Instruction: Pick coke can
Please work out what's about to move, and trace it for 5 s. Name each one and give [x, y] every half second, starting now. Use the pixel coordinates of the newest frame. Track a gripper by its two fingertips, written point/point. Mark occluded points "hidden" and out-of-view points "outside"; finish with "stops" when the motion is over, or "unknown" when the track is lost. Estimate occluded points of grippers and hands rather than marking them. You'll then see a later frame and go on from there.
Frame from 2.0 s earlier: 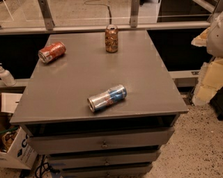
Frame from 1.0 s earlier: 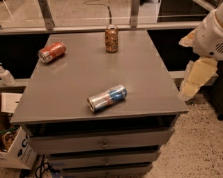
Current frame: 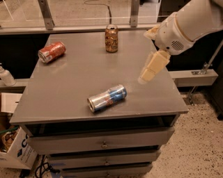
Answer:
robot gripper: [141, 81]/[145, 34] [127, 79]/[132, 36] [109, 81]/[115, 42] [106, 79]/[113, 41] [99, 74]/[108, 37] [87, 72]/[97, 36] [75, 70]/[84, 35] [64, 69]/[73, 35] [56, 69]/[67, 36] [50, 67]/[65, 36] [48, 68]/[63, 36]

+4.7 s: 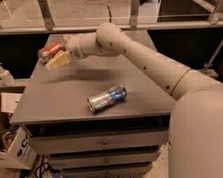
robot gripper: [48, 67]/[64, 36] [48, 68]/[62, 36] [49, 70]/[59, 34] [47, 67]/[54, 31] [45, 65]/[52, 30] [43, 62]/[51, 30] [42, 62]/[51, 31] [43, 63]/[51, 35] [45, 62]/[51, 39] [46, 62]/[51, 40] [48, 62]/[52, 41]

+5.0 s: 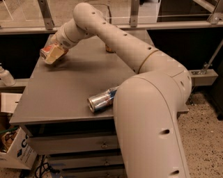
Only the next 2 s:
red coke can: [54, 51] [53, 49] [51, 48] [50, 47] [49, 46]
robot gripper: [48, 62]/[52, 41] [47, 58]/[49, 38] [44, 54]/[46, 36] [42, 50]/[44, 35] [42, 49]/[45, 33]

